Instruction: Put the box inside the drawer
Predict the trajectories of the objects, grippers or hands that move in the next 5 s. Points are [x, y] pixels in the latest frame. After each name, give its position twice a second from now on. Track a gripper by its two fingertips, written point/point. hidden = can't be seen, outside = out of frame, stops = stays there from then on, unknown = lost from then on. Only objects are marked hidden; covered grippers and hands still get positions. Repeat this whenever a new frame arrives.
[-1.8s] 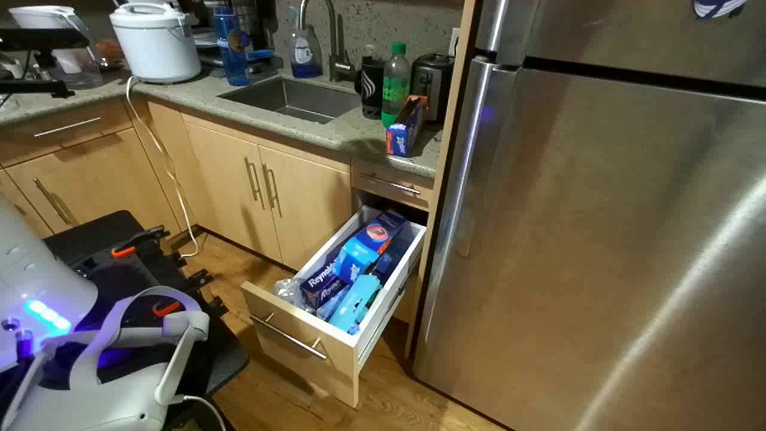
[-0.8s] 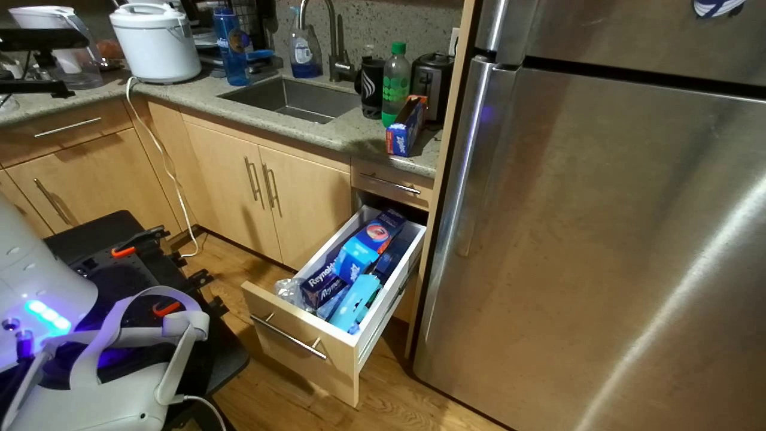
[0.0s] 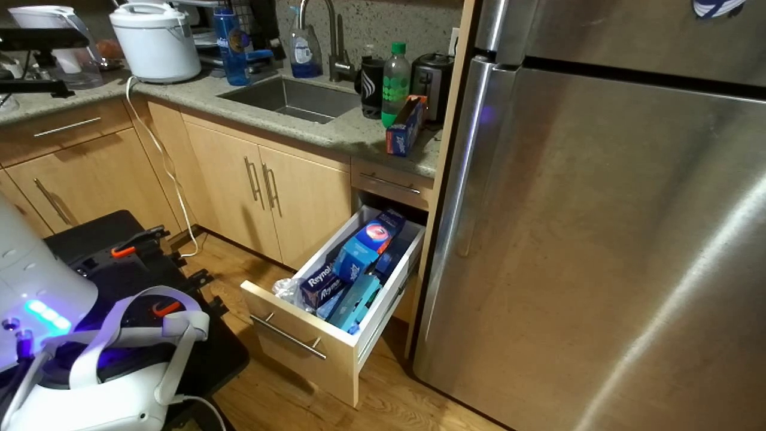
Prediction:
gripper: [281, 58]/[275, 49] [330, 62]/[322, 59] [337, 72]/[319, 70] [326, 79]/[300, 76] [326, 86]/[302, 83] [347, 103]/[325, 99] [377, 116]/[350, 114] [386, 113]/[358, 113] [393, 114]/[364, 115] [410, 120]/[380, 122] [413, 125]/[384, 128]

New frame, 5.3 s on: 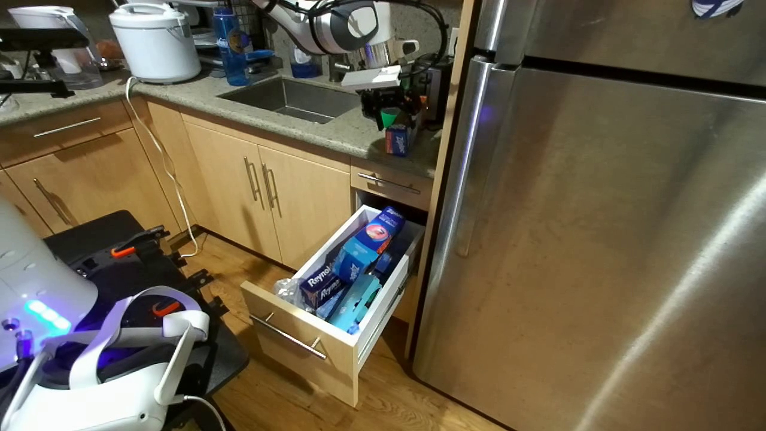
blue and orange Ziploc box: [406, 125] [406, 125] [407, 125] [407, 125] [408, 125] [408, 125] [409, 125] [410, 125] [411, 125] [411, 130] [401, 140]
gripper: [413, 127]/[383, 129] [414, 135]/[385, 135] [417, 128]/[388, 128] [412, 124]/[384, 125] [416, 130]/[387, 131] [413, 133]/[396, 133] [414, 130]/[397, 131] [410, 130]/[403, 131] [411, 131]/[403, 131] [413, 134]/[410, 134] [408, 133]/[399, 133]

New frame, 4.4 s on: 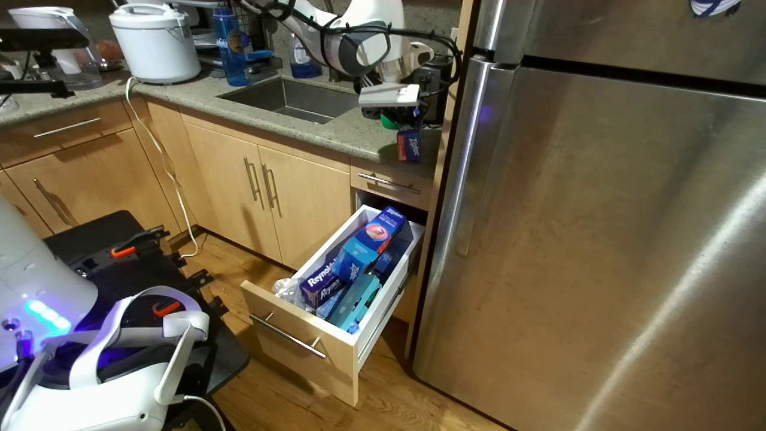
blue and orange Ziploc box: [413, 128] [403, 138] [392, 149] [382, 161] [369, 180] [366, 182] [360, 188] [349, 201] [337, 214] [336, 226] [337, 234]
gripper: [412, 134]/[410, 134] [410, 133]/[402, 133] [398, 140]/[389, 140] [379, 167]/[372, 165] [366, 190]/[360, 188] [363, 192]/[359, 191] [355, 197]/[353, 197] [341, 209]/[340, 208] [330, 220]/[329, 219] [328, 230]/[327, 230] [327, 239]/[325, 238]

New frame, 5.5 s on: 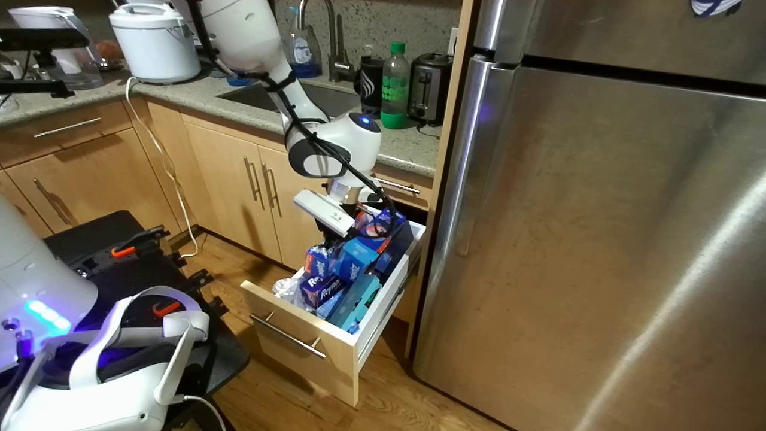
blue and orange Ziploc box: [339, 242] [339, 247] [339, 245] [341, 239] [343, 232] [344, 228] [346, 225] [347, 222] [344, 232] [342, 236] [342, 238]
gripper: [330, 247]/[329, 246] [335, 252]/[334, 251] [335, 251]/[334, 250] [339, 246]/[337, 245] [340, 235]/[339, 234] [340, 230]/[339, 229] [342, 224]/[341, 223] [343, 221]/[342, 220] [342, 229]/[341, 229] [342, 235]/[340, 234] [351, 237]/[337, 231]

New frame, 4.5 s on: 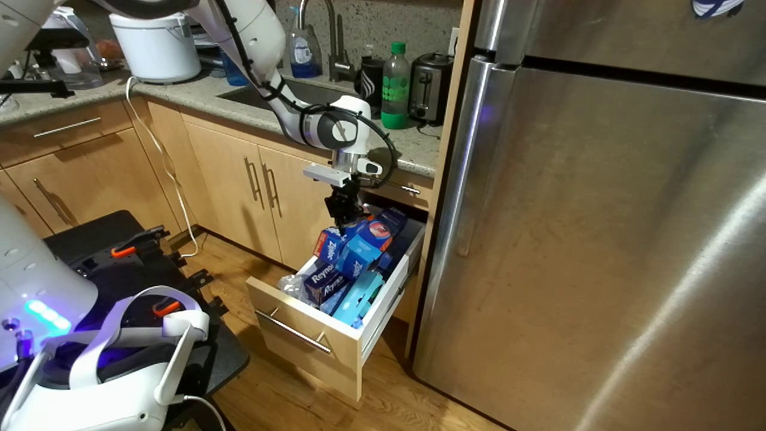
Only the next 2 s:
gripper: [342, 235]/[340, 234] [350, 237]/[337, 232] [362, 236]/[339, 227] [384, 215]/[359, 209] [393, 187]/[362, 185]

